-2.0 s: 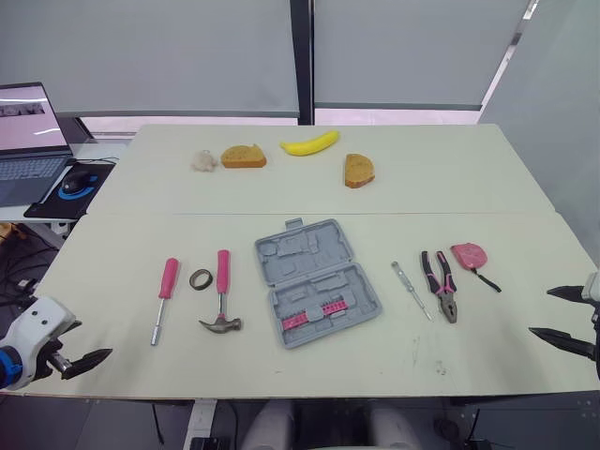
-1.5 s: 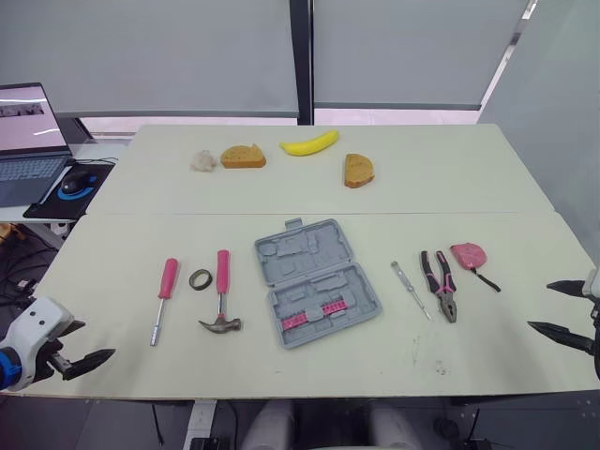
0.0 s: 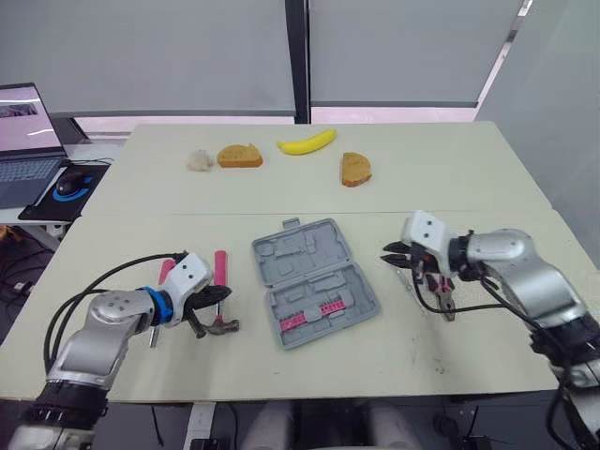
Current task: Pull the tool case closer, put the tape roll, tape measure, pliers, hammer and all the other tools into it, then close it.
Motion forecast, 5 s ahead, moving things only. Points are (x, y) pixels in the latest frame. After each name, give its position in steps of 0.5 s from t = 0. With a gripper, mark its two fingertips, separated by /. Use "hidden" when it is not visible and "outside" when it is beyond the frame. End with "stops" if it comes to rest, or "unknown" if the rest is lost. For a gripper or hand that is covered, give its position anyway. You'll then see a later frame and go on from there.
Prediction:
grey tool case: (316, 283) (311, 284) (308, 286) (315, 292) (327, 310) (327, 318) (326, 327) (325, 336) (324, 346) (325, 350) (325, 351)
left gripper: (231, 290)/(232, 292) (251, 292)/(253, 293) (264, 291)/(265, 293) (271, 291)/(272, 293) (282, 304)/(283, 305) (280, 312)/(281, 313) (279, 319)/(280, 320) (277, 327)/(278, 329) (276, 336)/(277, 337) (272, 342)/(273, 344) (267, 346)/(268, 348)
right gripper: (382, 248)/(380, 257) (360, 250)/(359, 253) (349, 260)/(349, 262) (353, 276)/(352, 278) (368, 298)/(367, 300) (368, 306)/(367, 308) (368, 314)/(367, 316) (368, 324)/(367, 325) (369, 333)/(368, 334) (376, 334)/(375, 336) (386, 332)/(385, 334)

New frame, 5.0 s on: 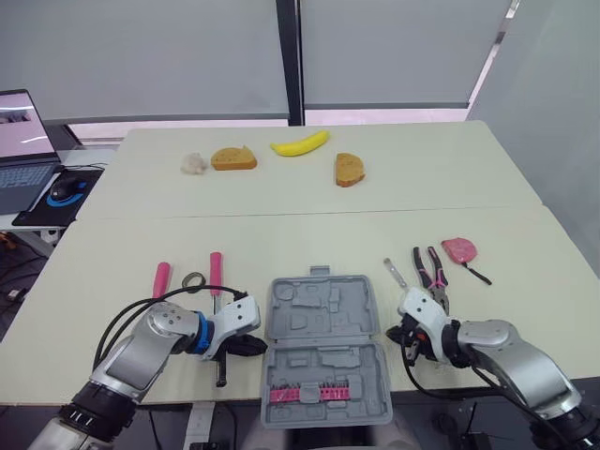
black tape roll: (193, 282) (193, 282) (199, 278) (199, 278) (199, 278) (197, 279) (194, 281) (191, 283) (189, 284) (171, 269) (238, 270)
left gripper: (267, 346)/(268, 348) (220, 294)/(221, 296) (118, 315)/(146, 340) (120, 309)/(148, 335) (122, 303)/(150, 330) (140, 293)/(161, 320) (170, 284)/(180, 306) (181, 285)/(187, 300) (192, 286)/(194, 293) (180, 273)/(181, 277) (245, 275)/(246, 279)
right gripper: (386, 332)/(385, 334) (444, 307)/(442, 310) (516, 308)/(502, 327) (464, 288)/(455, 319) (413, 268)/(407, 311) (374, 259)/(371, 309) (357, 264)/(355, 316) (348, 269)/(345, 320) (339, 273)/(336, 324) (337, 279)/(333, 331) (348, 278)/(340, 327)

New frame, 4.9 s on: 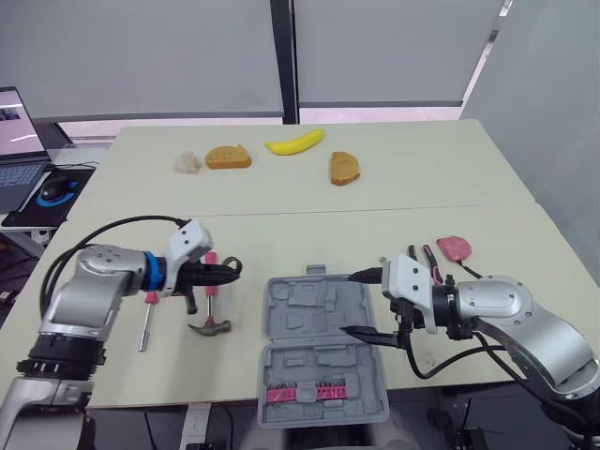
black tape roll: (231, 267) (265, 281) (280, 288) (280, 289) (281, 291) (282, 292) (282, 292) (282, 292) (281, 292) (284, 291) (289, 290)
left gripper: (238, 273)/(239, 277) (274, 286)/(275, 290) (289, 292)/(290, 296) (290, 287)/(293, 299) (284, 276)/(292, 296) (279, 273)/(286, 287) (286, 279)/(290, 289) (290, 281)/(293, 292) (261, 248)/(266, 258) (164, 279)/(184, 297) (146, 312)/(173, 340)
right gripper: (347, 278)/(339, 328) (354, 278)/(342, 325) (356, 278)/(343, 323) (357, 281)/(344, 325) (359, 283)/(346, 327) (360, 283)/(347, 327) (359, 282)/(346, 326) (359, 282)/(346, 326) (375, 260)/(359, 303) (495, 274)/(465, 306) (527, 295)/(493, 321)

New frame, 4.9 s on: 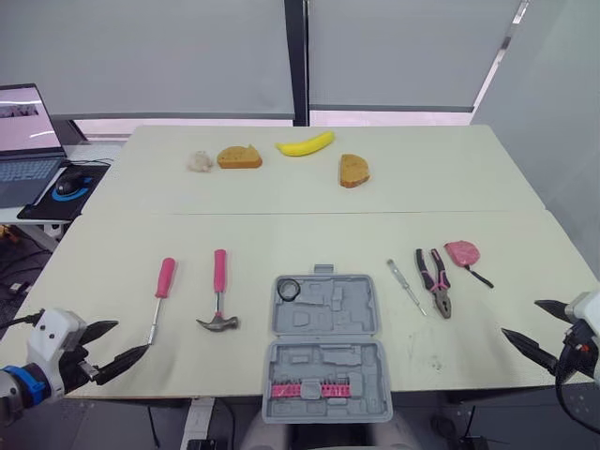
pink tape measure: (463, 253) (463, 253) (460, 250) (456, 249) (456, 249) (464, 274) (473, 298) (474, 321) (443, 336) (418, 347) (418, 361)
left gripper: (119, 322)/(150, 345) (254, 275)/(267, 318) (320, 259)/(324, 310) (342, 246)/(347, 301) (344, 245)/(350, 300) (341, 253)/(345, 309) (338, 261)/(340, 317) (333, 274)/(332, 331) (320, 299)/(316, 359) (312, 315)/(306, 377) (310, 325)/(301, 388)
right gripper: (534, 302)/(501, 328) (496, 270)/(464, 292) (475, 265)/(453, 274) (468, 262)/(446, 270) (458, 265)/(455, 267) (468, 290)/(464, 293) (477, 316)/(473, 318) (475, 338)/(472, 341) (433, 349)/(430, 352) (411, 363)/(408, 366) (415, 382)/(412, 385)

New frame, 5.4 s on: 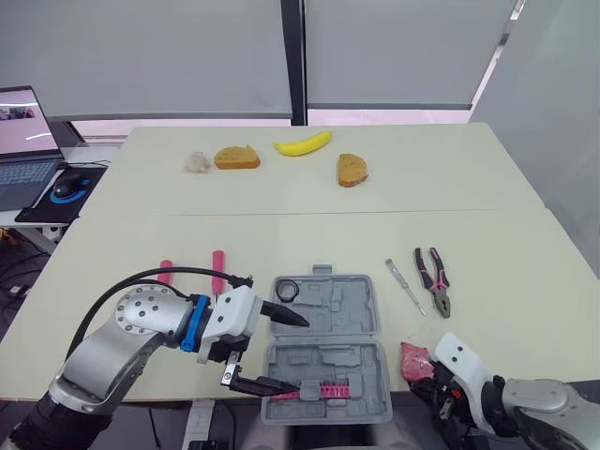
pink tape measure: (418, 362) (418, 363) (418, 365) (418, 365) (418, 364) (420, 352) (418, 323) (381, 291) (359, 290) (355, 290) (353, 290)
left gripper: (310, 325)/(300, 389) (311, 331)/(299, 397) (312, 337)/(298, 405) (315, 339)/(300, 407) (317, 340)/(302, 408) (311, 328)/(300, 392) (300, 302)/(297, 359) (290, 277)/(296, 325) (292, 277)/(299, 325) (296, 282)/(301, 331) (296, 283)/(301, 333)
right gripper: (412, 382)/(410, 386) (423, 362)/(423, 390) (433, 342)/(436, 395) (427, 342)/(427, 390) (421, 341)/(418, 386) (419, 333)/(415, 373) (417, 307)/(411, 342) (379, 274)/(376, 308) (358, 274)/(356, 305) (354, 274)/(352, 305) (352, 273)/(352, 306)

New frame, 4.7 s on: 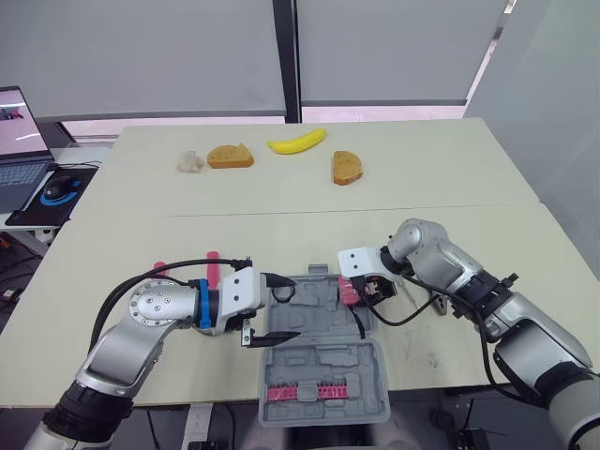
left gripper: (297, 283)/(302, 333) (296, 284)/(301, 333) (294, 283)/(300, 333) (293, 280)/(299, 329) (294, 280)/(298, 329) (281, 275)/(286, 322) (206, 260)/(229, 291) (81, 310)/(124, 316) (83, 324)/(127, 333) (251, 269)/(265, 316) (306, 265)/(304, 327)
right gripper: (353, 274)/(352, 305) (351, 272)/(353, 307) (348, 272)/(353, 306) (346, 278)/(349, 292) (346, 283)/(347, 294) (346, 276)/(346, 286) (382, 255)/(378, 267) (504, 280)/(485, 292) (530, 303)/(489, 322) (472, 287)/(439, 305) (450, 296)/(424, 297)

